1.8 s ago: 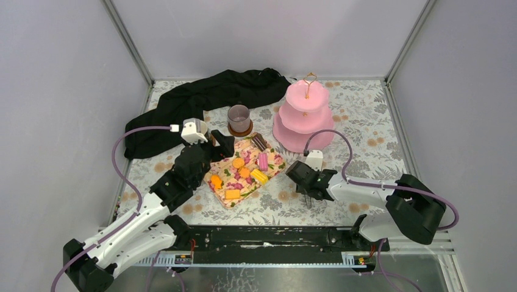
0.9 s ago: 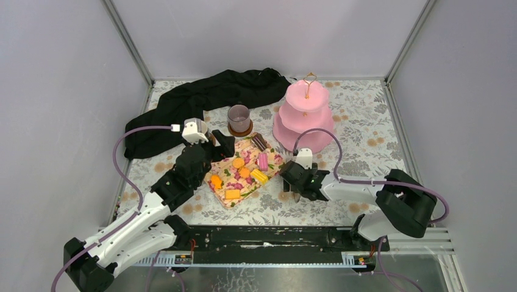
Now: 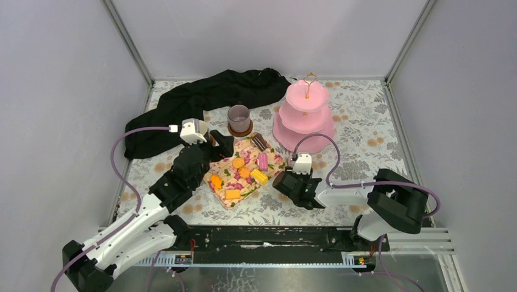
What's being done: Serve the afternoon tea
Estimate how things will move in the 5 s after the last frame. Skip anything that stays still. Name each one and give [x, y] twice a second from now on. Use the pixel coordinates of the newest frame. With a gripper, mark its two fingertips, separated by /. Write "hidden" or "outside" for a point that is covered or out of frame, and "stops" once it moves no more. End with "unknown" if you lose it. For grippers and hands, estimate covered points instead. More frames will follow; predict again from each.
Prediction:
metal tongs: hidden hidden [295, 187] [292, 186] [283, 189] [275, 192] [273, 195] [271, 195] [268, 194] [267, 193] [270, 189]
robot's right gripper: [289, 182]/[301, 182] [294, 189]/[302, 189] [296, 188]/[305, 188] [291, 187]/[300, 186] [278, 189]/[288, 187] [270, 195]/[279, 192] [269, 199]/[279, 194] [270, 200]/[280, 195] [267, 199]/[275, 195] [268, 198]/[273, 196] [268, 194]/[273, 192]

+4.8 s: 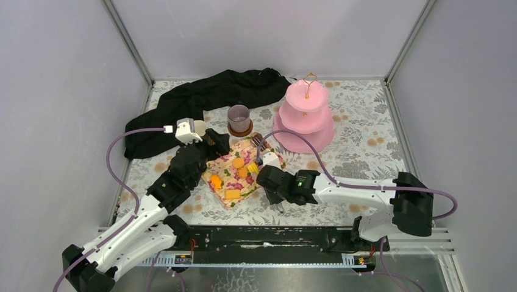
yellow cake slice: [255, 171] [261, 164] [267, 156] [275, 142] [283, 121] hidden hidden hidden hidden hidden hidden
metal tongs: [268, 191] [273, 186] [278, 180] [283, 167] [287, 145] [290, 134] [291, 128] [292, 125] stops
robot's right gripper: [268, 195]/[273, 193] [269, 193]/[274, 191] [274, 187]/[279, 186] [282, 168]/[288, 167] [287, 148]/[293, 148] [286, 139]/[292, 139] [287, 133]/[292, 133] [289, 131]/[294, 131] stops

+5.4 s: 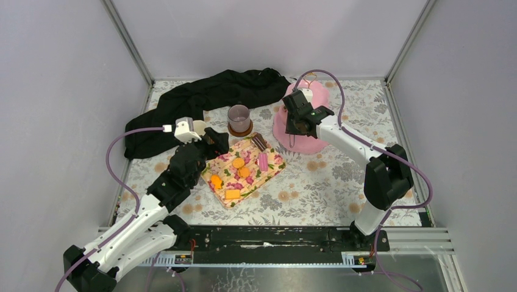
metal tongs: [292, 124] [293, 128] [294, 132] [294, 137] [287, 161] [275, 176] [270, 179] stops
robot's right gripper: [289, 130]/[294, 130] [287, 129]/[297, 130] [290, 129]/[299, 130] [289, 140]/[299, 140] [284, 165]/[294, 164] [272, 180]/[281, 179] [267, 185]/[278, 183] [266, 185]/[277, 183] [265, 186]/[275, 184] [264, 187]/[273, 185] [267, 185]/[270, 185]

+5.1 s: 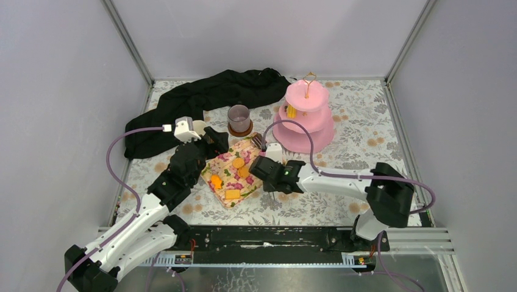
pink cake slice: [263, 160] [281, 146] [310, 134] [328, 119] hidden hidden hidden hidden hidden hidden hidden
metal tongs: [267, 181] [283, 173] [307, 159] [321, 143] [320, 136] [318, 129] [317, 125] [318, 121] stops
robot's right gripper: [267, 184]/[270, 184] [281, 177]/[285, 177] [309, 162]/[313, 163] [318, 149]/[322, 150] [315, 140]/[318, 141] [314, 134]/[317, 135] [314, 131]/[317, 132] [314, 127]/[317, 128] [313, 125]/[318, 126] stops

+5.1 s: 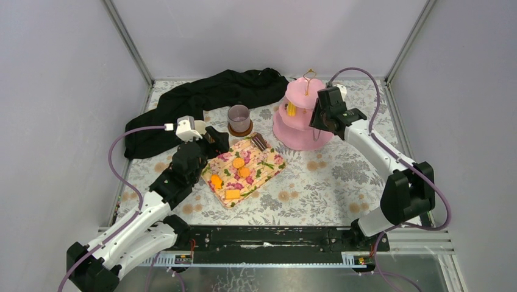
metal tongs: [320, 119] [317, 130] [306, 145] [285, 158] [268, 157] [261, 153] stops
robot's right gripper: [312, 122]/[322, 125] [312, 133]/[321, 134] [300, 149]/[309, 150] [280, 168]/[288, 166] [266, 162]/[274, 161] [261, 159]/[269, 157] [262, 158]/[270, 155] [261, 159]/[269, 156] [261, 163]/[270, 159] [262, 162]/[269, 160] [262, 158]/[269, 155]

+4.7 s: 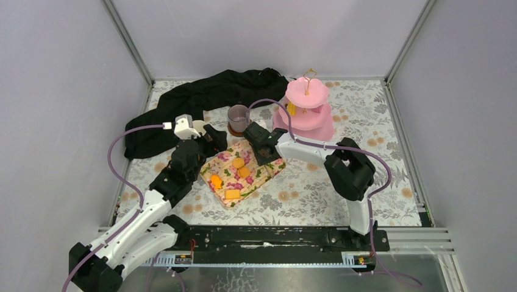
metal tongs: [260, 152] [266, 150] [275, 150] [285, 152] [293, 149] [300, 143] [303, 138] [303, 135] [303, 133] stops
robot's right gripper: [263, 162]/[269, 160] [264, 157]/[270, 155] [272, 155]/[279, 154] [284, 156]/[291, 155] [293, 151]/[300, 151] [300, 147]/[307, 147] [301, 142]/[308, 142] [302, 139]/[309, 140] [301, 138]/[310, 139] stops

